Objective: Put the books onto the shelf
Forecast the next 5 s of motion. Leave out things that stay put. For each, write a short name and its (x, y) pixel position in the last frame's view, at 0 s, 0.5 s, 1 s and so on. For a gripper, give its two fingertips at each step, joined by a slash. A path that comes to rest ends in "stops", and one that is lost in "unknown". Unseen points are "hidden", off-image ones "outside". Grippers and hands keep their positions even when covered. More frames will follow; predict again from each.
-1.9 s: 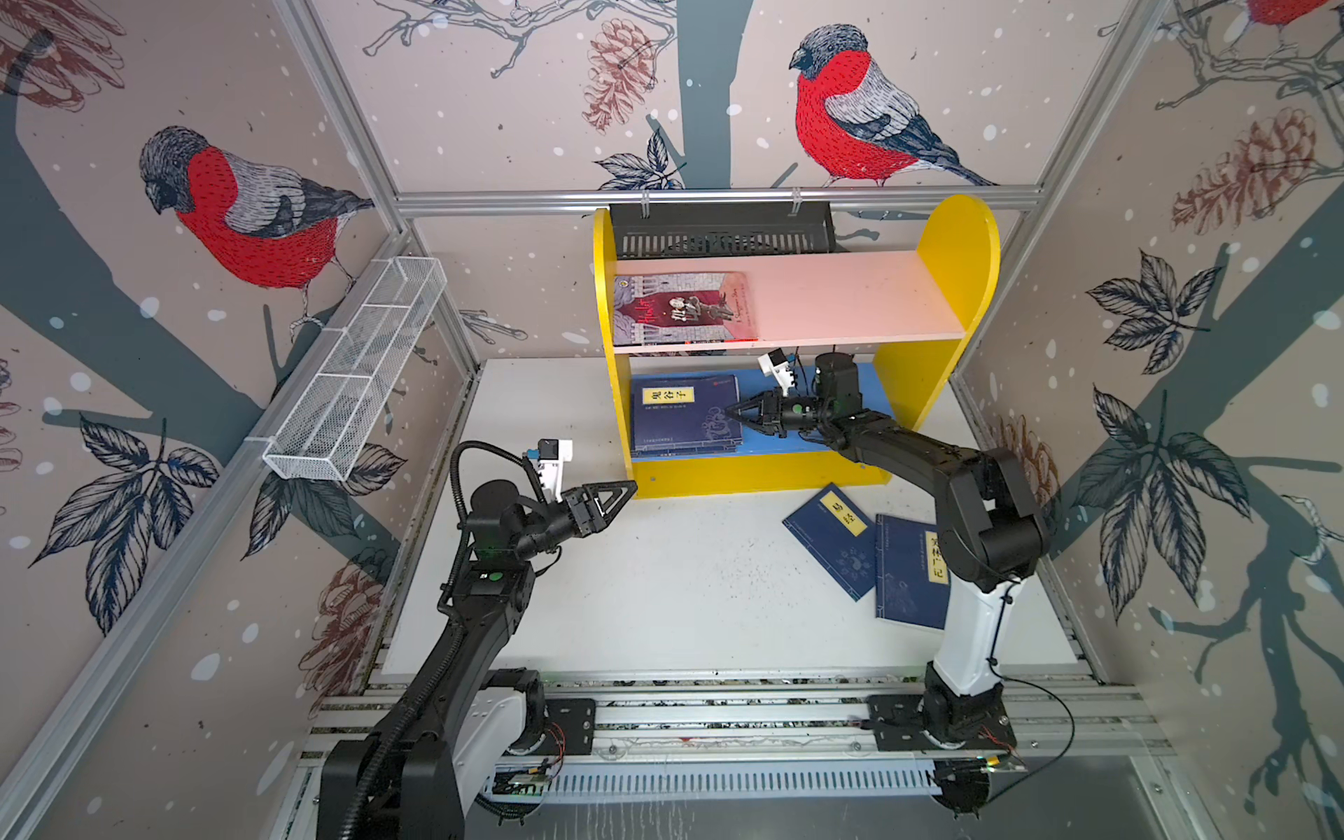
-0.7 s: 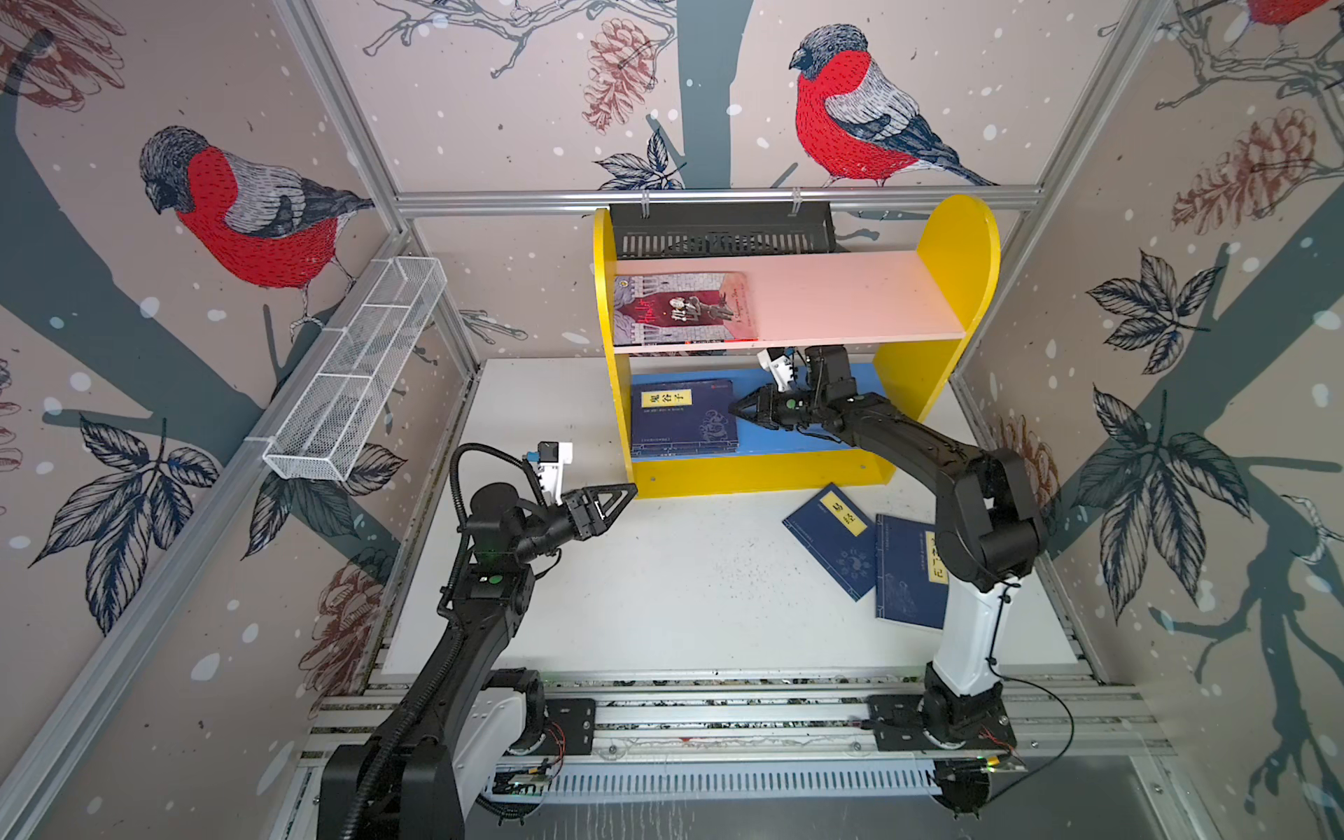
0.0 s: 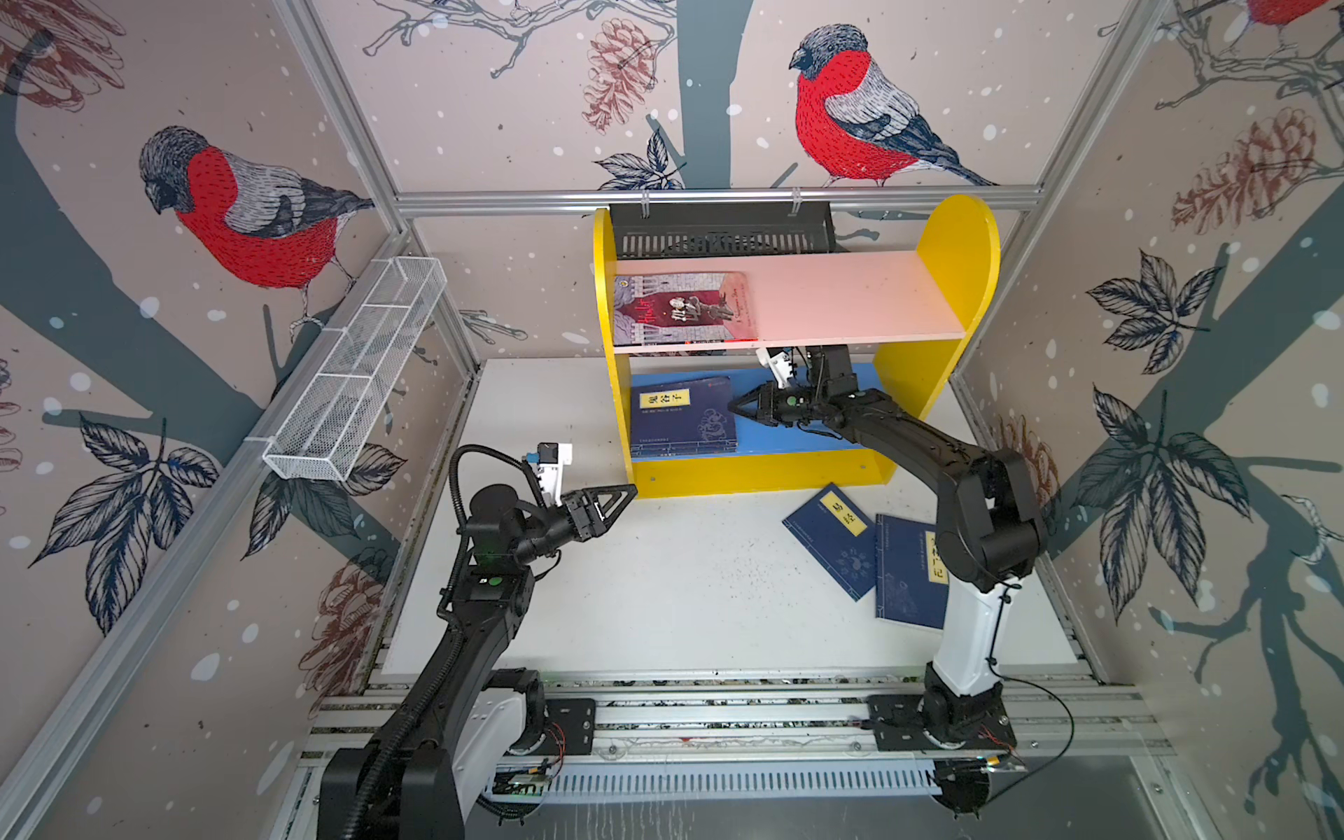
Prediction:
robot's left gripper: (620, 490)/(634, 489) (619, 490)/(634, 488) (619, 490)/(633, 488) (619, 490)/(633, 488) (606, 479)/(626, 477) (589, 466)/(616, 473) (603, 469)/(630, 484) (602, 461)/(626, 473) (604, 469)/(629, 477) (626, 497)/(646, 501) (631, 501)/(650, 505)
robot's right gripper: (733, 405)/(733, 405) (736, 405)/(737, 406) (732, 406)/(732, 406) (730, 408)/(732, 409) (734, 402)/(746, 406) (740, 433)/(753, 433) (746, 449)/(759, 448) (744, 446)/(753, 446) (765, 457)/(785, 458) (880, 494)/(921, 524) (948, 521)/(983, 566)

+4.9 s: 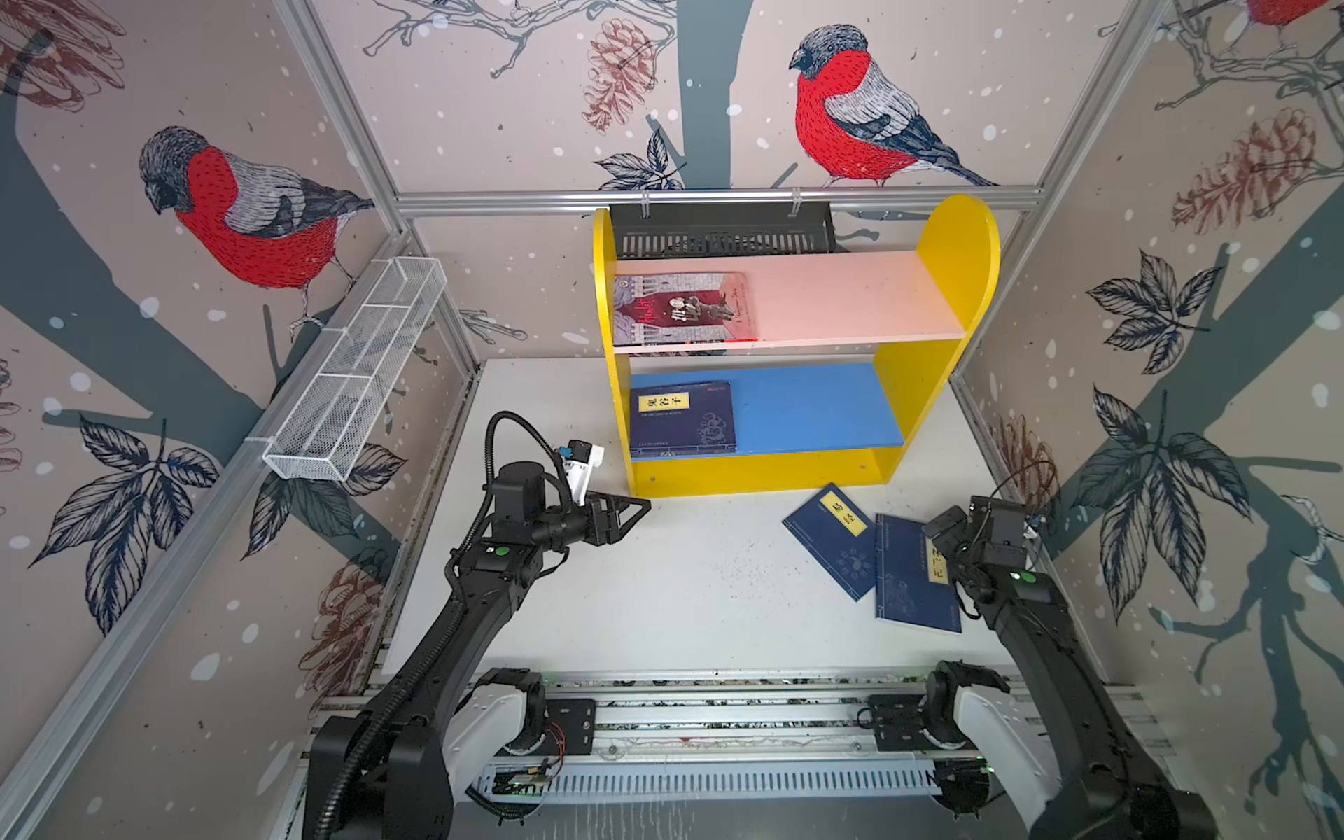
dark blue book with yellow label: (918, 571) (918, 571) (918, 571) (903, 567) (888, 562) (880, 561) (844, 558) (809, 555) (785, 555) (727, 558) (716, 559)
robot's left gripper: (630, 501)/(649, 504) (634, 501)/(653, 506) (634, 503)/(653, 508) (634, 504)/(653, 510) (634, 505)/(653, 512) (634, 505)/(653, 512) (634, 505)/(653, 511) (633, 506)/(653, 512) (635, 514)/(654, 518) (635, 531)/(655, 530) (642, 546)/(657, 544)
robot's right gripper: (944, 517)/(980, 562) (950, 528)/(983, 574) (943, 531)/(975, 576) (928, 531)/(958, 574) (897, 517)/(926, 553) (888, 524)/(922, 558) (856, 528)/(892, 555) (806, 524)/(842, 544) (790, 532)/(825, 547) (725, 544)/(757, 551) (734, 549)/(762, 556)

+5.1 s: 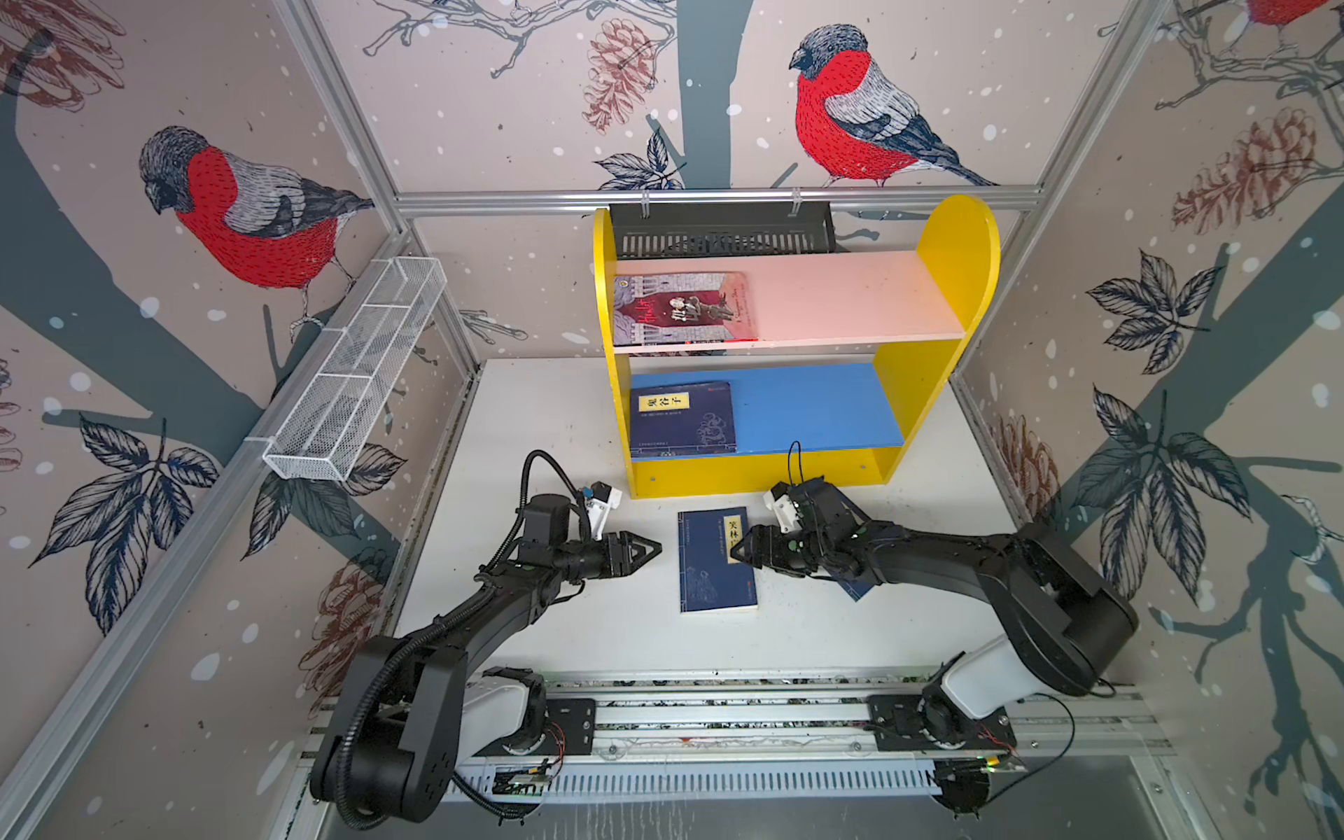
dark blue book with yellow label: (716, 559) (712, 559) (699, 556) (699, 555) (698, 554) (697, 552) (689, 544) (680, 537) (673, 524) (662, 496) (651, 472)
robot's left gripper: (646, 550)/(661, 548) (661, 569)/(674, 567) (659, 577)/(672, 573) (661, 576)/(674, 572) (655, 563)/(675, 560) (627, 534)/(650, 534) (632, 546)/(655, 544) (653, 538)/(658, 535) (655, 519)/(656, 519) (644, 487)/(645, 487) (636, 467)/(636, 466)
robot's right gripper: (732, 549)/(757, 555) (726, 550)/(745, 555) (718, 551)/(734, 555) (715, 551)/(725, 553) (716, 550)/(717, 551) (718, 545)/(719, 545) (715, 536)/(715, 536) (702, 539)/(703, 539) (721, 521)/(732, 523) (739, 533)/(743, 531) (708, 536)/(710, 535)

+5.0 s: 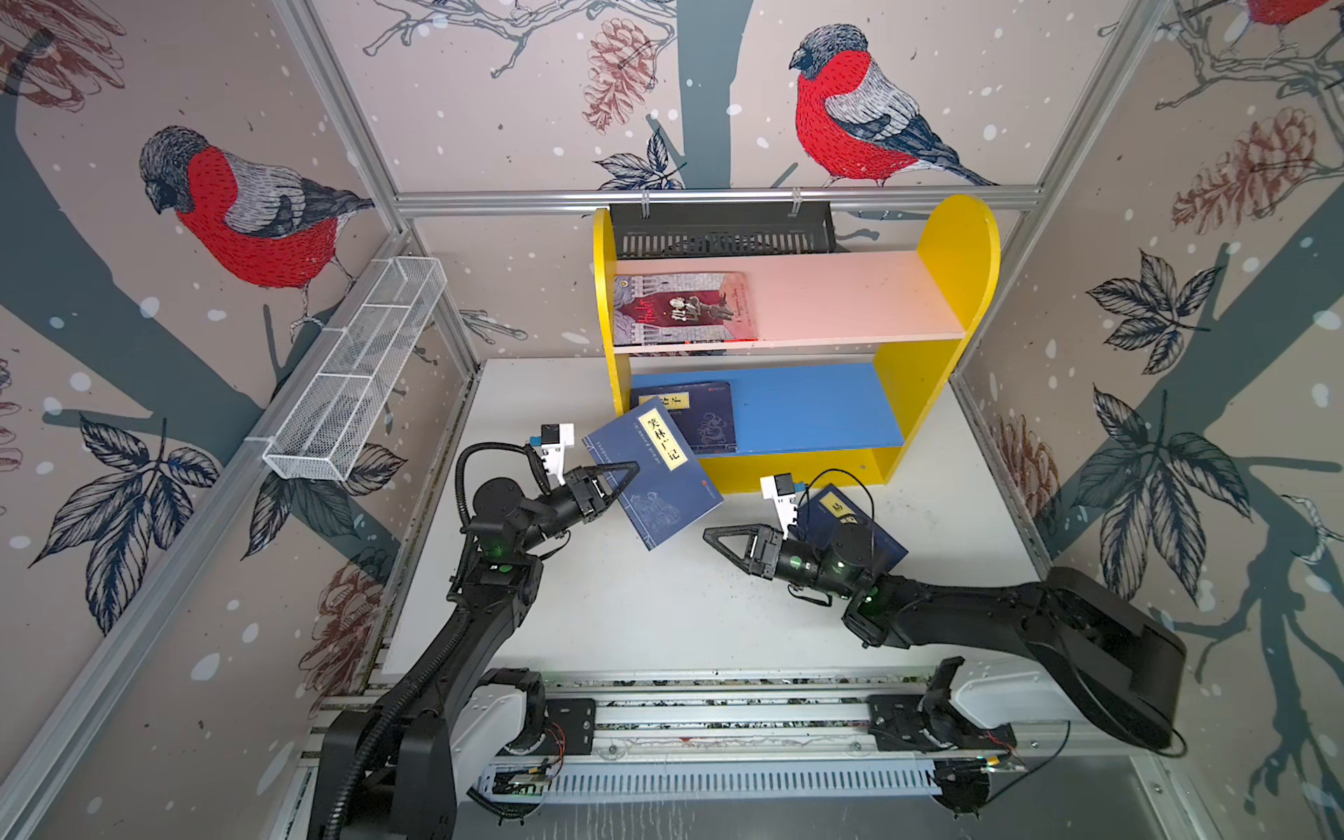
dark blue book with yellow label: (651, 472) (653, 477) (653, 479) (710, 485) (722, 494) (727, 513) (714, 526) (699, 534) (697, 516) (692, 499) (691, 478)
robot's left gripper: (636, 467)/(636, 466) (637, 471)/(638, 470) (636, 474)/(638, 472) (631, 488)/(642, 492) (636, 498)/(646, 504) (637, 497)/(647, 503) (652, 505)/(660, 512) (663, 515)/(663, 516) (661, 495)/(661, 496) (651, 482)/(652, 482) (647, 478)/(648, 478)
robot's right gripper: (708, 536)/(710, 535) (698, 500)/(695, 502) (696, 493)/(696, 493) (749, 497)/(748, 498) (767, 491)/(766, 491) (768, 508)/(768, 508) (753, 525)/(753, 524) (737, 524)/(737, 523) (757, 530)/(758, 524) (740, 528)/(741, 524) (735, 508)/(735, 508)

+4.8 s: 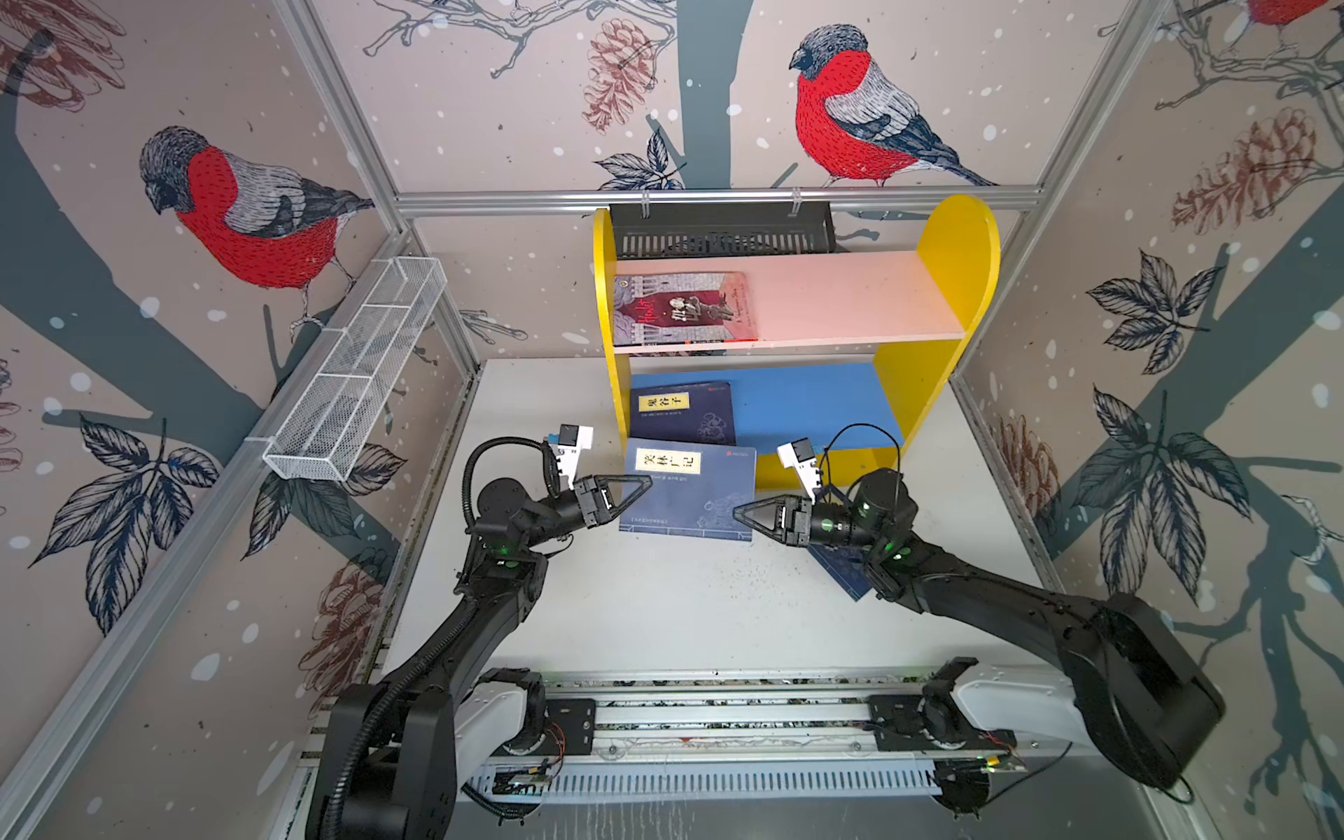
dark blue book with yellow label: (689, 489) (694, 460) (699, 431) (698, 413) (690, 412) stops
robot's left gripper: (650, 481)/(650, 480) (628, 472)/(635, 469) (620, 473)/(630, 472) (620, 476)/(630, 475) (620, 476)/(630, 476) (620, 477)/(630, 477) (620, 477)/(630, 477) (606, 473)/(625, 472) (590, 478)/(615, 477) (590, 478)/(614, 476) (588, 465)/(615, 469)
robot's right gripper: (735, 516)/(735, 515) (750, 479)/(750, 479) (751, 441)/(752, 441) (741, 431)/(741, 431) (730, 423)/(730, 423) (728, 426)/(729, 427) (728, 418)/(738, 422) (737, 417)/(754, 420) (729, 426)/(746, 428) (722, 423)/(738, 425) (719, 421)/(736, 423)

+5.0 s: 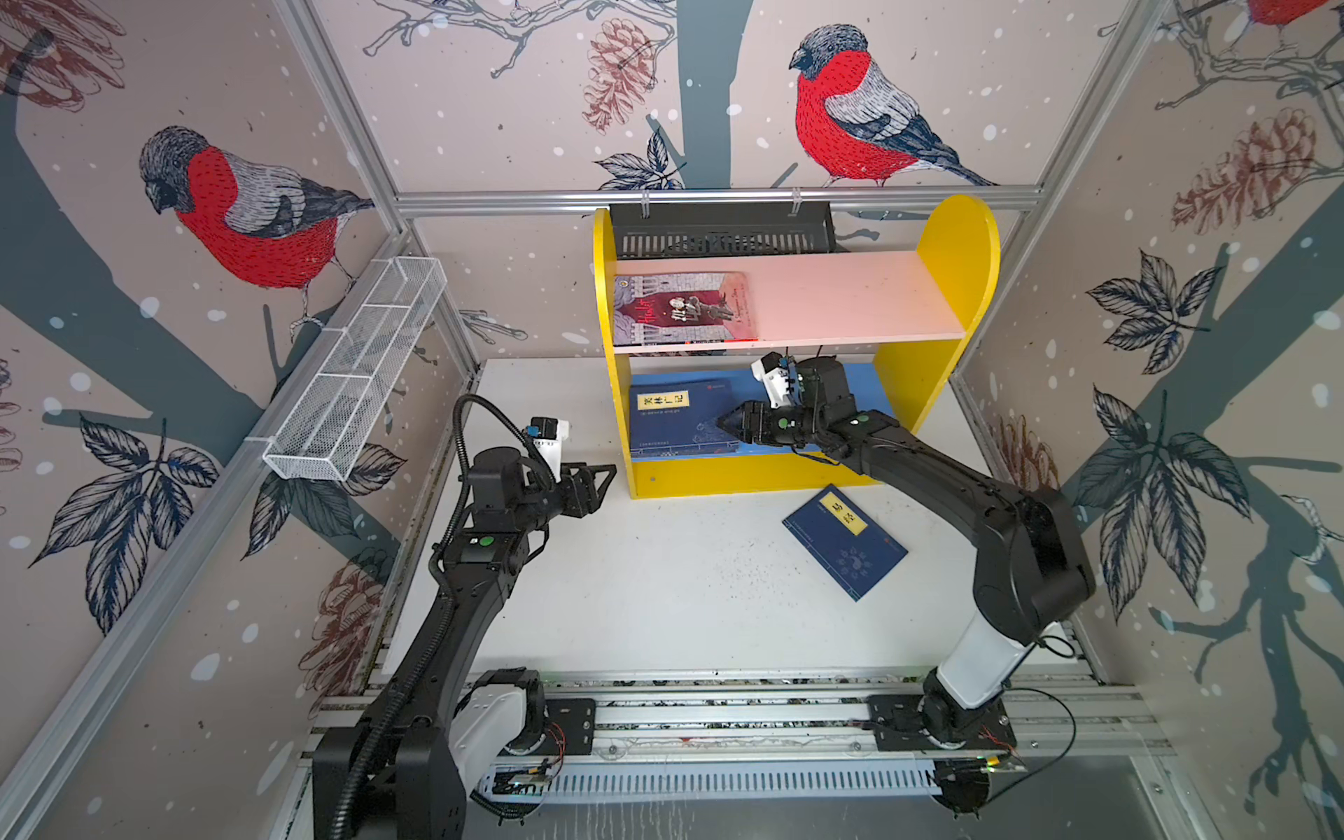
robot's left gripper: (588, 465)/(615, 469) (602, 473)/(629, 486) (602, 459)/(630, 473) (605, 452)/(631, 465) (610, 447)/(632, 457) stops
robot's right gripper: (719, 421)/(736, 423) (739, 438)/(756, 440) (748, 450)/(762, 452) (745, 443)/(758, 444) (743, 436)/(755, 438) (741, 435)/(753, 437) (744, 446)/(758, 447) (736, 457)/(753, 458) stops

